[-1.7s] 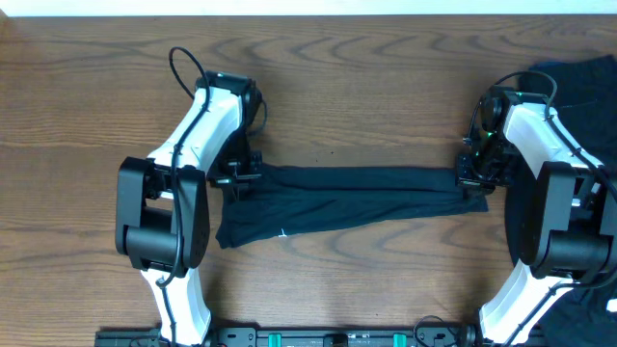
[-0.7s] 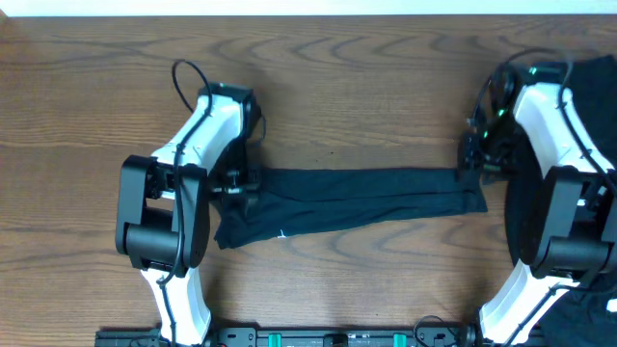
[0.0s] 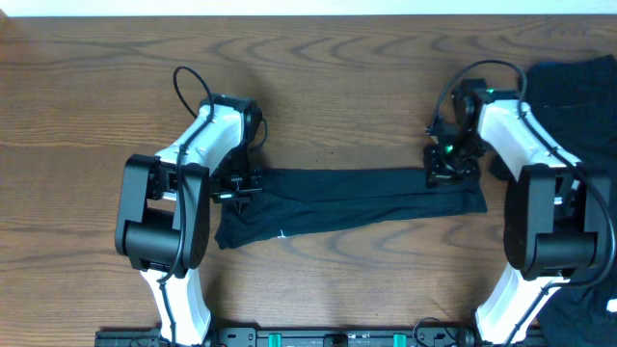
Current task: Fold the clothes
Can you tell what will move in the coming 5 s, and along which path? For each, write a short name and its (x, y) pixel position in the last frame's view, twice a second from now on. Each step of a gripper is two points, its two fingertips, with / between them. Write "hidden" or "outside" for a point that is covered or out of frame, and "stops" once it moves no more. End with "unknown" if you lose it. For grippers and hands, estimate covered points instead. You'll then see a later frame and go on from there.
dark garment with small white logo: (337, 200) (335, 190) (333, 179) (331, 168) stops
robot's left gripper: (238, 212)/(239, 212) (246, 192)/(247, 192) (239, 171)/(240, 171) (229, 166)/(230, 166) (197, 136)/(213, 131) (181, 151)/(228, 136) stops
robot's right gripper: (430, 185)/(430, 185) (417, 185)/(417, 185) (412, 166)/(412, 166) (412, 159)/(412, 159) (377, 142)/(377, 142) (328, 160)/(328, 160) (328, 157)/(328, 157) (332, 171)/(332, 171) (331, 188)/(331, 188) (333, 186)/(333, 186) (346, 163)/(346, 163)

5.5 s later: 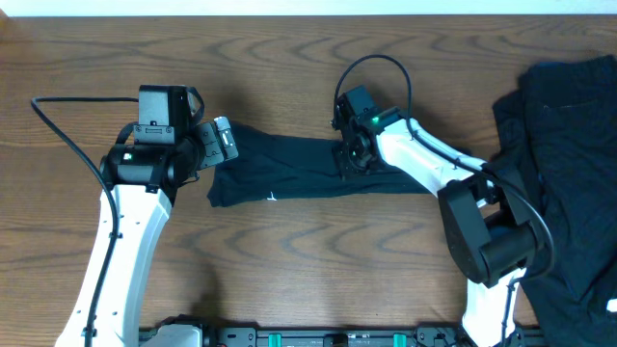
robot's right gripper: (350, 167)/(350, 167) (358, 185)/(359, 185) (361, 198)/(363, 198) (375, 179)/(376, 179) (392, 183)/(393, 183) (416, 197)/(416, 197) (420, 191)/(420, 191) (429, 184)/(429, 184) (436, 202)/(436, 202) (439, 178)/(442, 178) (459, 173)/(466, 175)

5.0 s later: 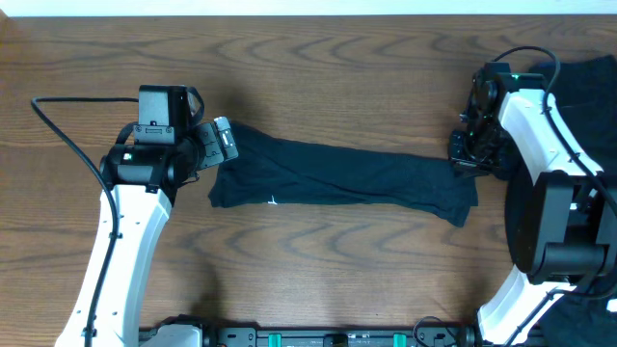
dark garment with small white logo: (335, 176) (335, 176) (336, 177) (341, 176) (364, 171) (331, 170) (323, 171) stops
robot's right gripper: (459, 173)/(466, 175) (462, 179)/(486, 184) (463, 182)/(472, 184) (480, 174)/(480, 174) (482, 145)/(482, 145) (393, 133)/(393, 133) (349, 152)/(349, 152) (344, 151)/(344, 151) (316, 148)/(338, 149) (331, 159)/(351, 159) (316, 174)/(335, 163)

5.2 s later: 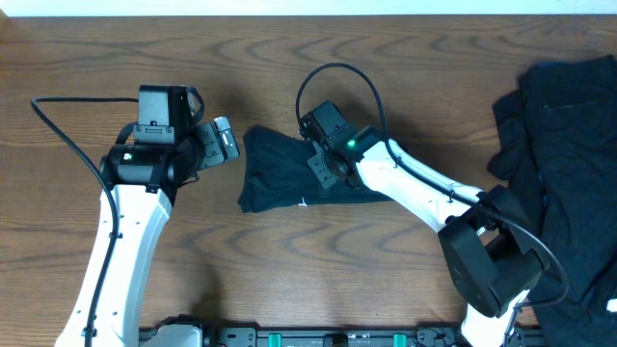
robot's right gripper: (320, 168)/(338, 157) (319, 168)/(332, 160) (324, 165)/(324, 165) (318, 163)/(318, 163) (316, 180)/(316, 180) (308, 194)/(329, 181) (335, 179)/(335, 179) (337, 192)/(337, 192) (356, 162)/(367, 160) (383, 166)/(402, 167) (380, 178)/(400, 182)

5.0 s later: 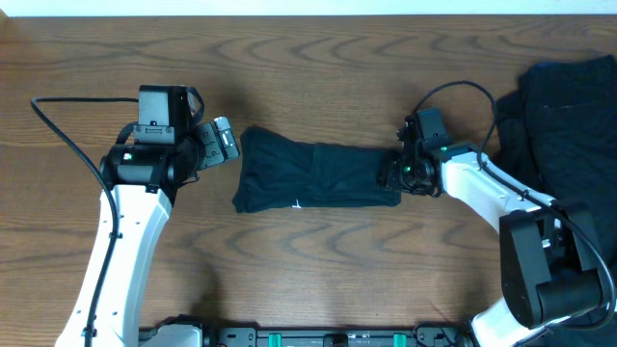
dark garment with small white logo: (314, 173) (314, 173) (315, 173) (319, 173) (333, 173) (346, 173) (349, 173) (345, 174) stops
robot's left gripper: (181, 151)/(228, 136) (181, 151)/(228, 136) (181, 151)/(228, 136) (181, 151)/(228, 136) (181, 151)/(229, 136) (181, 151)/(228, 136) (181, 151)/(228, 136) (181, 151)/(228, 136) (181, 151)/(228, 136) (181, 151)/(228, 136) (194, 132)/(237, 118)
robot's right gripper: (380, 178)/(400, 182) (387, 173)/(412, 179) (381, 177)/(401, 180) (407, 182)/(407, 182) (458, 164)/(458, 164) (398, 148)/(398, 148) (351, 152)/(351, 152) (335, 160)/(347, 158) (326, 158)/(344, 153) (389, 140)/(429, 144) (398, 138)/(439, 144)

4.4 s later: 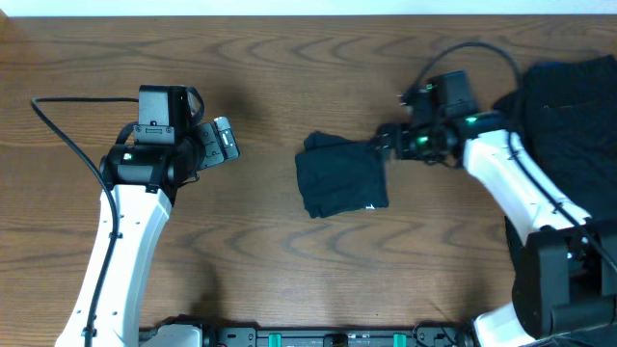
robot's left gripper: (181, 151)/(228, 136) (183, 132)/(230, 118) (293, 151)/(294, 151) (361, 176)/(361, 176) (368, 196)/(368, 196) (367, 198)/(368, 198) (378, 145)/(379, 145) (363, 157)/(364, 157) (357, 123)/(358, 124) (317, 121)/(319, 122) (304, 146)/(305, 146)
robot's right gripper: (378, 143)/(417, 146) (398, 138)/(438, 144) stops

